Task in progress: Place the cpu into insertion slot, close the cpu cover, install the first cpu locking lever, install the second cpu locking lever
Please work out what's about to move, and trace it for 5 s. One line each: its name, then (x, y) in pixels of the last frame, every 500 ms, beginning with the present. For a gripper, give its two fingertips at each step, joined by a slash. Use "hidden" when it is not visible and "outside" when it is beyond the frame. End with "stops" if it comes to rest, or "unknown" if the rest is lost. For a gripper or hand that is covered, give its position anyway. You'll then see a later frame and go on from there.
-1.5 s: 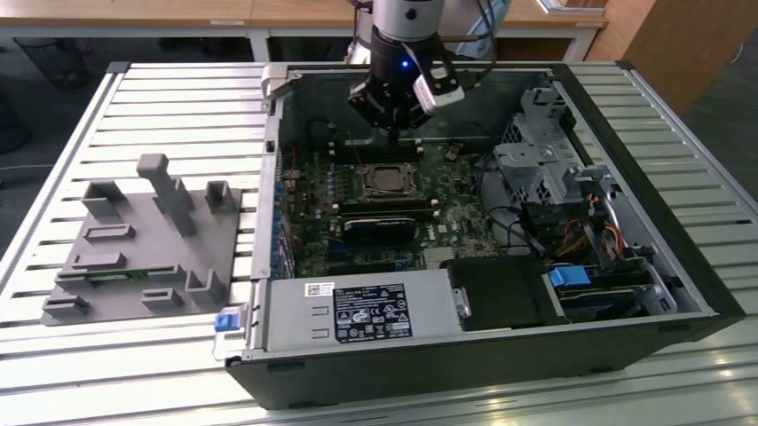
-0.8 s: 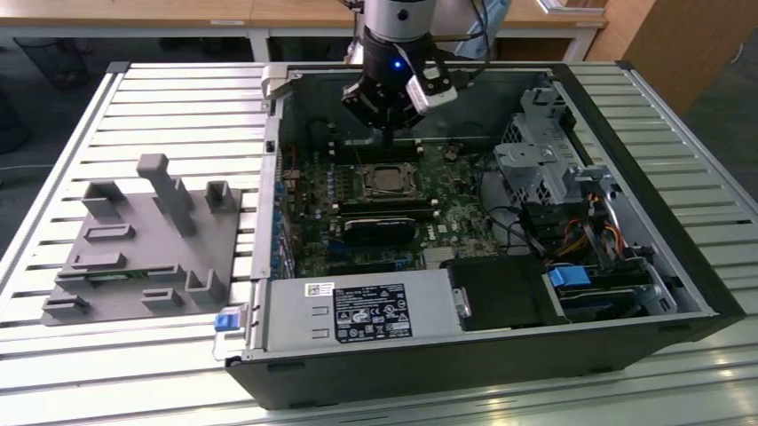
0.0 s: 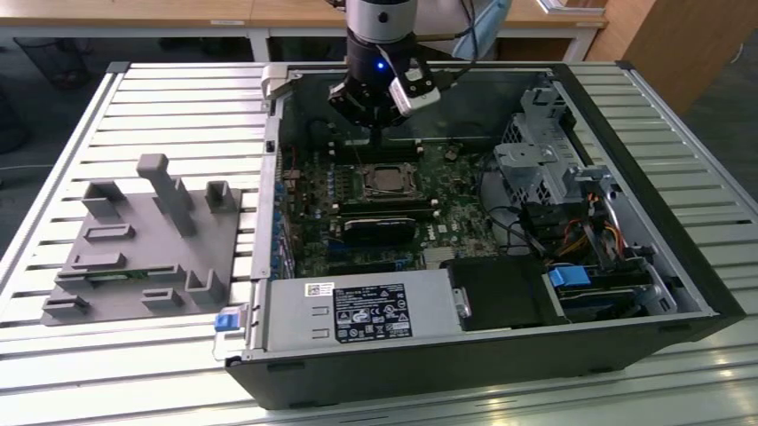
gripper: (377, 145)/(377, 145) (372, 146)/(371, 146) (366, 146)/(366, 146) (360, 146)/(360, 146) (355, 146)/(354, 146) (350, 145)/(349, 145) (346, 144)/(345, 144) (343, 143)/(343, 143) (343, 141)/(343, 141) (347, 141)/(347, 141) (353, 141)/(353, 141)

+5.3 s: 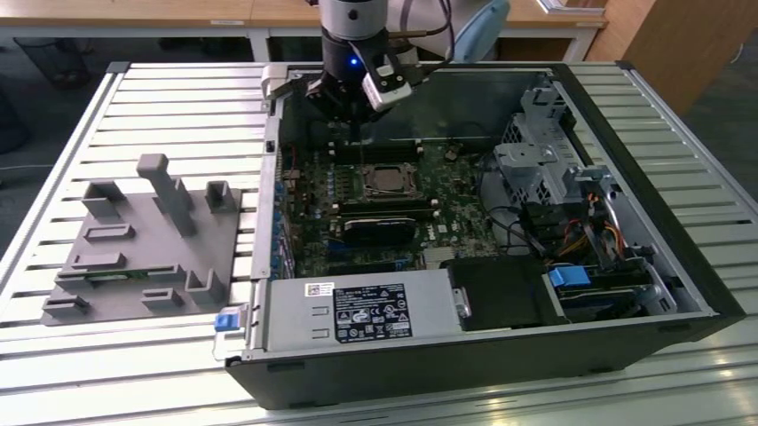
first metal CPU locking lever: (362, 153) (371, 153) (375, 154) (375, 154) (375, 155) (377, 155) (379, 156) (380, 158) stops
gripper: (359, 141)/(358, 141) (372, 142)/(372, 142) (378, 143)/(377, 143) (377, 142)/(377, 142) (379, 145)/(379, 145) (385, 146)/(385, 146) (389, 148)/(389, 148) (394, 151)/(393, 151) (395, 155)/(395, 155) stops

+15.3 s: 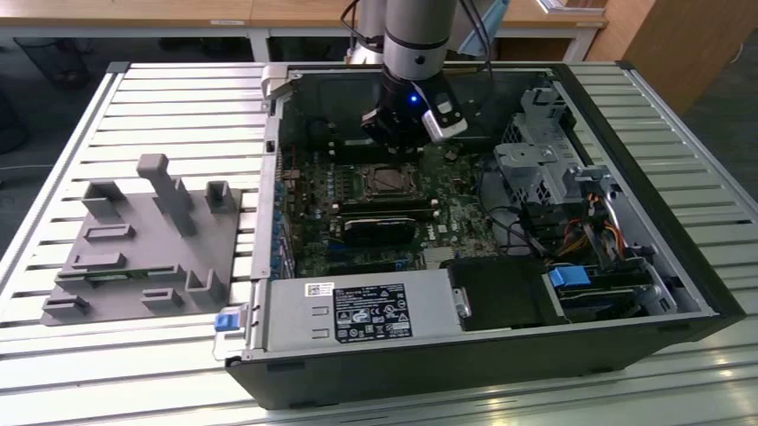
gripper: (400, 164)/(400, 164) (400, 164)/(400, 164) (401, 161)/(401, 161) (402, 152)/(402, 152) (403, 148)/(402, 148) (404, 152)/(403, 152) (405, 157)/(404, 157) (404, 153)/(403, 153) (404, 156)/(404, 156) (405, 162)/(404, 162) (404, 166)/(403, 166)

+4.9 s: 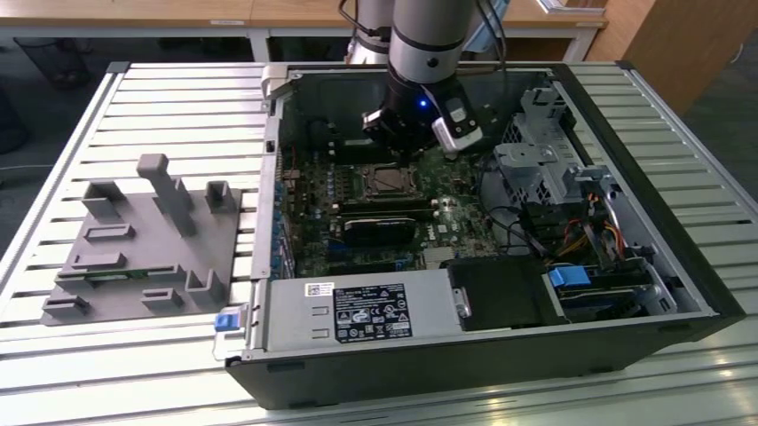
gripper: (404, 166)/(404, 166) (402, 170)/(402, 170) (403, 174)/(403, 174) (404, 179)/(403, 179) (401, 183)/(401, 183) (396, 184)/(395, 184) (391, 187)/(391, 187) (385, 188)/(385, 188) (383, 192)/(383, 192) stops

